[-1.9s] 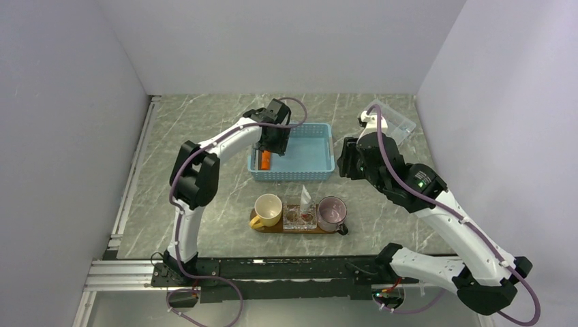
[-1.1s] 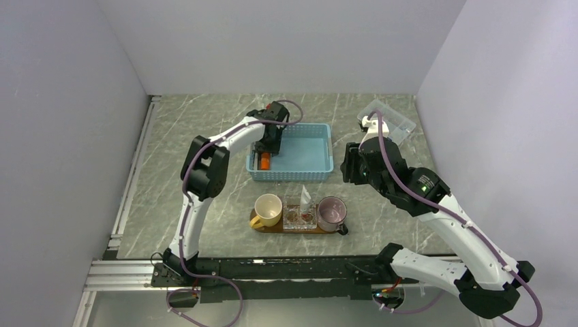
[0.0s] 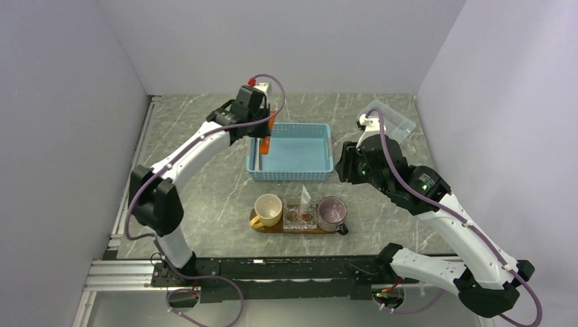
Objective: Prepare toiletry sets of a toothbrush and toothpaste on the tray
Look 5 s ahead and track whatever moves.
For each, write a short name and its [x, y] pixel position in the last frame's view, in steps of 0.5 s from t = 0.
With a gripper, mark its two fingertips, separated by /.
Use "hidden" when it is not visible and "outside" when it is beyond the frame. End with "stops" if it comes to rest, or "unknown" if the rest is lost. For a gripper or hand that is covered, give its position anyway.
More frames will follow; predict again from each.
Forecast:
orange toothpaste tube: [268, 132] [270, 132] [268, 141] [266, 149] [263, 153] [262, 155] [259, 158] [261, 163] [268, 166] [275, 163] [276, 169]
robot's left gripper: [269, 132]/[269, 132] [271, 132]/[271, 132] [269, 137]/[269, 137] [268, 148]/[268, 148] [265, 155]/[265, 155] [265, 155]/[265, 155] [264, 157]/[265, 155] [262, 163]/[267, 159] [263, 165]/[269, 161] [265, 165]/[271, 161] [258, 166]/[264, 163]
robot's right gripper: [337, 166]/[349, 165] [317, 162]/[328, 160] [293, 167]/[305, 164] [268, 176]/[281, 172] [256, 180]/[268, 176] [256, 179]/[263, 176] [257, 179]/[262, 177] [267, 183]/[273, 181] [278, 187]/[284, 183] [286, 184]/[292, 178] [294, 181]/[299, 173]

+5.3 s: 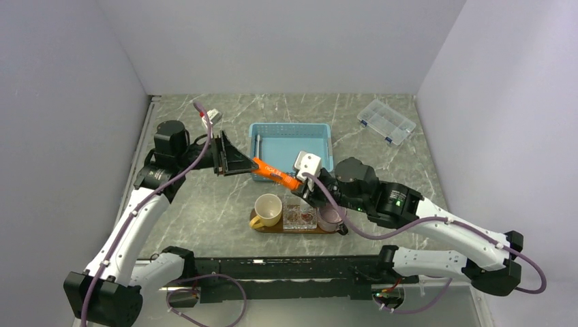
orange toothpaste tube: [275, 175] [263, 181] [266, 182] [267, 182] [266, 180] [261, 175] [265, 182] [266, 182] [266, 182] [266, 176] [272, 184]
robot's left gripper: [254, 169]/[258, 166] [254, 174]/[257, 172] [253, 180]/[256, 178] [254, 179]/[255, 178] [254, 179]/[255, 178] [254, 179]/[256, 178] [254, 180]/[256, 178] [255, 179]/[255, 179] [255, 179]/[255, 179] [250, 171]/[250, 171] [261, 178]/[261, 178]
robot's right gripper: [292, 190]/[296, 181] [279, 192]/[282, 183] [273, 188]/[276, 178] [272, 190]/[275, 181] [273, 189]/[276, 180] [282, 190]/[285, 180] [286, 195]/[289, 186] [287, 195]/[290, 185] [287, 196]/[291, 186] [301, 190]/[309, 178] [312, 178]/[328, 166]

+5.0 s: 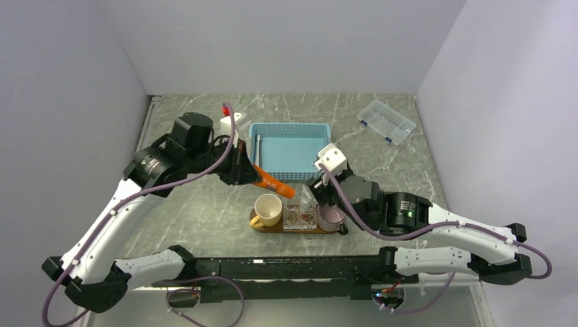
orange toothpaste tube: [272, 183] [280, 192] [285, 192] [290, 193] [291, 195] [292, 197] [292, 200] [292, 205] stops
robot's left gripper: [261, 178]/[261, 178] [272, 188]/[272, 189] [282, 183]/[282, 183] [287, 186]/[287, 187] [289, 188]/[289, 189] [291, 190]/[291, 190] [292, 193]/[292, 193] [292, 196]/[292, 197] [293, 199]/[293, 199] stops
robot's right gripper: [311, 179]/[327, 166] [324, 162]/[342, 155] [330, 167]/[349, 163] [332, 172]/[350, 168] [330, 173]/[348, 169] [329, 174]/[347, 170] [329, 174]/[347, 170] [329, 173]/[347, 169] [335, 176]/[353, 172] [341, 179]/[360, 176] [341, 179]/[360, 176]

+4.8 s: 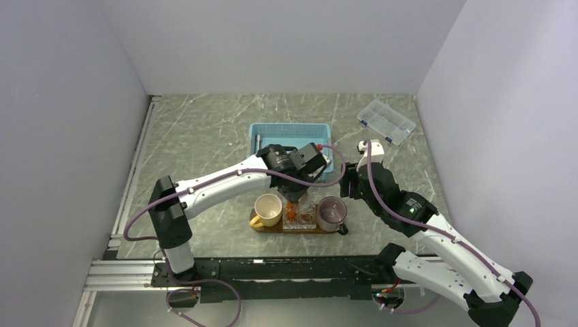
robot's left gripper: [291, 198]/[295, 201] [290, 192]/[299, 200] [283, 167]/[300, 180] [260, 139]/[286, 150] [263, 140]/[283, 145] [267, 145]/[281, 148] [258, 145]/[272, 148] [255, 149]/[269, 150] [251, 154]/[265, 156] [255, 159]/[266, 160] [260, 157]/[271, 159]
robot's right gripper: [341, 179]/[360, 176] [341, 179]/[360, 176] [336, 171]/[356, 168] [327, 164]/[346, 161] [324, 165]/[344, 161] [324, 166]/[344, 160] [323, 168]/[342, 162] stops

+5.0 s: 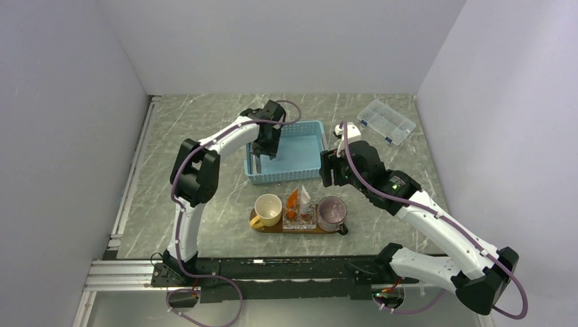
white toothbrush: [257, 155] [257, 155] [257, 155] [258, 156] [263, 158] [265, 158] [266, 156] [266, 145] [265, 155] [264, 166] [263, 173]
gray toothbrush: [254, 155] [254, 155] [254, 155] [255, 156] [263, 159] [267, 159] stops
robot's left gripper: [259, 156]/[271, 158] [252, 152]/[266, 154] [252, 157]/[265, 160] [254, 162]/[264, 164] [261, 164]/[265, 165] [264, 159]/[266, 159] [266, 156]/[267, 156] [268, 138]/[270, 139] [268, 145]/[269, 145] [264, 167]/[265, 168] [260, 175]/[261, 176]
robot's right gripper: [321, 171]/[340, 164] [321, 171]/[340, 164] [321, 172]/[340, 166] [321, 172]/[340, 166] [321, 172]/[340, 166] [321, 172]/[340, 166] [321, 173]/[339, 166] [318, 169]/[337, 162] [311, 165]/[330, 158] [297, 155]/[315, 149] [283, 157]/[300, 154]

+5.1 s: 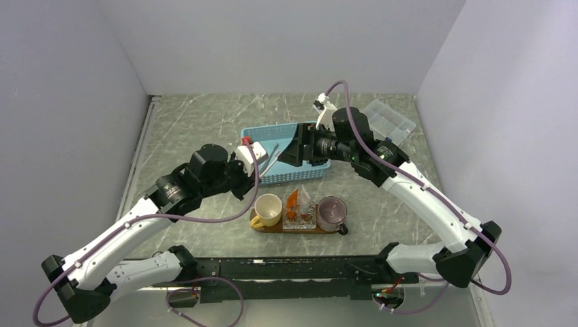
white toothbrush: [263, 174] [263, 174] [263, 174] [262, 174] [261, 175] [274, 180] [288, 186] [300, 197] [307, 203] [313, 209] [311, 206]
robot's left gripper: [260, 178]/[261, 180] [260, 181]/[261, 183] [258, 181]/[260, 183] [257, 181]/[258, 183] [258, 180]/[259, 182] [248, 170]/[264, 189] [237, 163]/[259, 185] [237, 162]/[260, 184] [234, 162]/[257, 181] stops
robot's right gripper: [279, 157]/[295, 155] [273, 154]/[284, 154] [273, 156]/[278, 156] [273, 157]/[276, 157] [272, 158]/[274, 158] [275, 161]/[277, 161] [301, 171]/[302, 170] [319, 176]/[321, 175] [321, 183]/[323, 182] [317, 194]/[319, 192] [314, 192]/[316, 190]

